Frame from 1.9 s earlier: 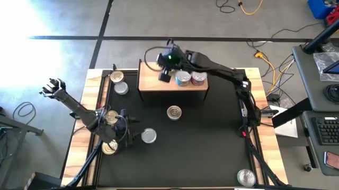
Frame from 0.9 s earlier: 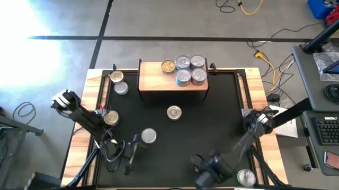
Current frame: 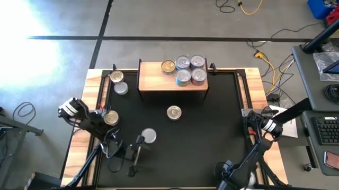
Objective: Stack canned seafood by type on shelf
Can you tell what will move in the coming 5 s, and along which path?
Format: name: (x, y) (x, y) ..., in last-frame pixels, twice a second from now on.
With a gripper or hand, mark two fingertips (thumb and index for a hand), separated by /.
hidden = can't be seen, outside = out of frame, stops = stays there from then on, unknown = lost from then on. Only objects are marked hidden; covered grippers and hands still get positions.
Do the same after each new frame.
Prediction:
silver pull-tab can: (247, 178) (203, 164) (189, 155) (186, 152) (187, 148) (187, 145) (188, 146) (188, 147) (188, 147) (176, 135) (166, 106)
left gripper: (150, 150)/(144, 170) (156, 150)/(151, 170) (166, 154)/(164, 171) (173, 144)/(171, 158) (181, 141)/(178, 156) (188, 139)/(184, 154) (188, 140)/(185, 154) (188, 140)/(185, 155) (188, 140)/(184, 154) (173, 129)/(171, 144) (162, 99)/(162, 115)
right gripper: (237, 172)/(238, 185) (204, 156)/(198, 170) (190, 148)/(185, 161) (188, 145)/(182, 159) (187, 141)/(182, 155) (186, 138)/(182, 152) (187, 139)/(182, 152) (187, 140)/(183, 153) (187, 140)/(182, 153) (186, 131)/(185, 145) (177, 104)/(177, 119)

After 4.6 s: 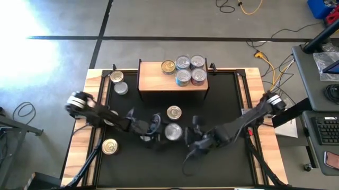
silver pull-tab can: (173, 132) (164, 99) (163, 71) (166, 61) (167, 62) stops
left gripper: (169, 127)/(167, 142) (160, 92)/(160, 108) (161, 63)/(165, 79) (165, 54)/(167, 68) (167, 55)/(168, 70) (168, 56)/(169, 71) (169, 56)/(170, 71) (167, 55)/(168, 69) (164, 54)/(164, 67) (158, 53)/(162, 66) (153, 48)/(159, 58)
right gripper: (186, 128)/(186, 144) (174, 98)/(175, 113) (170, 79)/(168, 93) (171, 66)/(170, 61) (169, 64)/(167, 54) (166, 65)/(165, 56) (165, 66)/(164, 57) (165, 66)/(165, 58) (165, 65)/(165, 59) (166, 58)/(165, 54) (172, 51)/(171, 47)
human hand on the left: outside outside (142, 189)/(138, 184) (142, 187)/(135, 182) (141, 188)/(134, 183) (143, 188)/(136, 183) (144, 188)/(137, 184) (142, 188)/(135, 184) outside outside (135, 186)/(122, 172)
human hand on the right: outside outside outside (197, 189)/(198, 181) (191, 184)/(193, 173) (188, 183)/(190, 172) (188, 184)/(190, 172) (187, 184)/(189, 173) (186, 185)/(188, 175) (189, 186)/(191, 176) (197, 182)/(200, 170)

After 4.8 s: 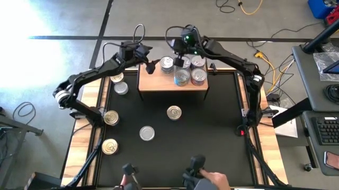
left gripper: (153, 48)/(160, 60) (153, 47)/(156, 54) (156, 52)/(157, 56) (159, 60)/(160, 63) (161, 66)/(162, 68) (162, 66)/(162, 69) (162, 66)/(162, 68) (162, 66)/(162, 68) (160, 64)/(160, 67) stops
right gripper: (172, 52)/(171, 48) (172, 49)/(171, 46) (175, 49)/(175, 46) (177, 55)/(176, 52) (176, 59)/(176, 56) (174, 61)/(174, 58) (173, 61)/(173, 58) (174, 61)/(174, 58) (174, 61)/(174, 58) stops
human hand on the left: (135, 187)/(124, 175) (136, 185)/(117, 168) (135, 187)/(120, 166) (134, 189)/(127, 171) (136, 189)/(129, 177) (135, 189)/(129, 179) (136, 189)/(129, 178) (135, 189)/(129, 177) (132, 189)/(125, 177) stops

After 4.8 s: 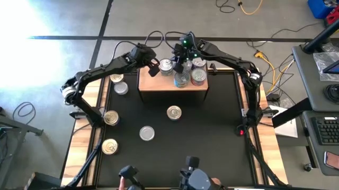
left gripper: (159, 63)/(159, 66) (159, 66)/(159, 69) (160, 69)/(160, 71) (160, 71)/(160, 74) (162, 72)/(162, 75) (162, 72)/(162, 74) (159, 66)/(159, 69) (160, 64)/(160, 67) (162, 67)/(162, 69) (163, 69)/(163, 71) (158, 67)/(161, 72)
right gripper: (171, 62)/(171, 59) (172, 62)/(172, 58) (172, 61)/(172, 58) (173, 61)/(173, 58) (168, 65)/(168, 62) (164, 68)/(164, 65) (165, 66)/(164, 63) (164, 66)/(164, 63) (164, 66)/(163, 63) (163, 64)/(163, 61) (165, 64)/(165, 61)
human hand on the left: (130, 189)/(122, 176) (131, 189)/(124, 179) (132, 189)/(126, 182) (133, 189)/(128, 185) (137, 189)/(131, 184) (138, 189)/(132, 182) (132, 189)/(125, 177) (133, 187)/(127, 172) (136, 188)/(131, 175) (136, 189)/(130, 179) outside
human hand on the right: (192, 185)/(196, 173) (192, 184)/(196, 172) (192, 184)/(196, 172) (192, 184)/(197, 172) (187, 185)/(191, 174) (183, 187)/(187, 176) (184, 186)/(188, 175) (183, 186)/(188, 175) (184, 185)/(188, 174) (185, 185)/(189, 174) (187, 185)/(191, 174)

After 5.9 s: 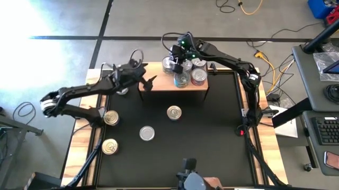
left gripper: (148, 64)/(157, 75) (147, 69)/(155, 81) (153, 74)/(160, 87) (163, 79)/(166, 92) (169, 77)/(174, 88) (173, 75)/(179, 85) (173, 76)/(180, 86) (165, 90)/(168, 103) (148, 122)/(143, 135) (136, 129)/(132, 142) (133, 105)/(131, 122)
right gripper: (169, 64)/(169, 61) (168, 64)/(168, 60) (178, 64)/(177, 61) (185, 65)/(185, 62) (184, 65)/(184, 61) (184, 64)/(184, 61) (185, 66)/(185, 62) (184, 79)/(184, 75) (180, 113)/(180, 111) (178, 145)/(179, 150) (178, 165)/(179, 175)
human hand on the right: (190, 185)/(194, 175) (187, 184)/(191, 173) outside (208, 189)/(212, 181) (207, 189)/(212, 181) (209, 189)/(214, 183) (211, 189)/(216, 187) outside outside outside outside

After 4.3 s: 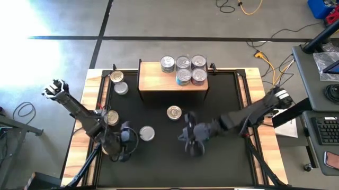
plain grey-topped can: (147, 134) (147, 134) (147, 134) (147, 134) (153, 144) (155, 147) (155, 147) (155, 147) (153, 148) stops
left gripper: (137, 138)/(133, 150) (135, 115)/(131, 130) (136, 106)/(134, 122) (144, 115)/(141, 131) (152, 131)/(149, 145) (148, 139)/(150, 153) (140, 145)/(149, 158) (143, 146)/(151, 159) (144, 146)/(152, 159) stops
right gripper: (179, 137)/(179, 140) (178, 157)/(179, 165) (179, 170)/(183, 181) (180, 168)/(184, 180) (180, 159)/(183, 174) (174, 151)/(176, 162) (166, 142)/(168, 150) (164, 142)/(165, 147) (162, 144)/(162, 149) (160, 147)/(160, 151) (160, 148)/(160, 151)

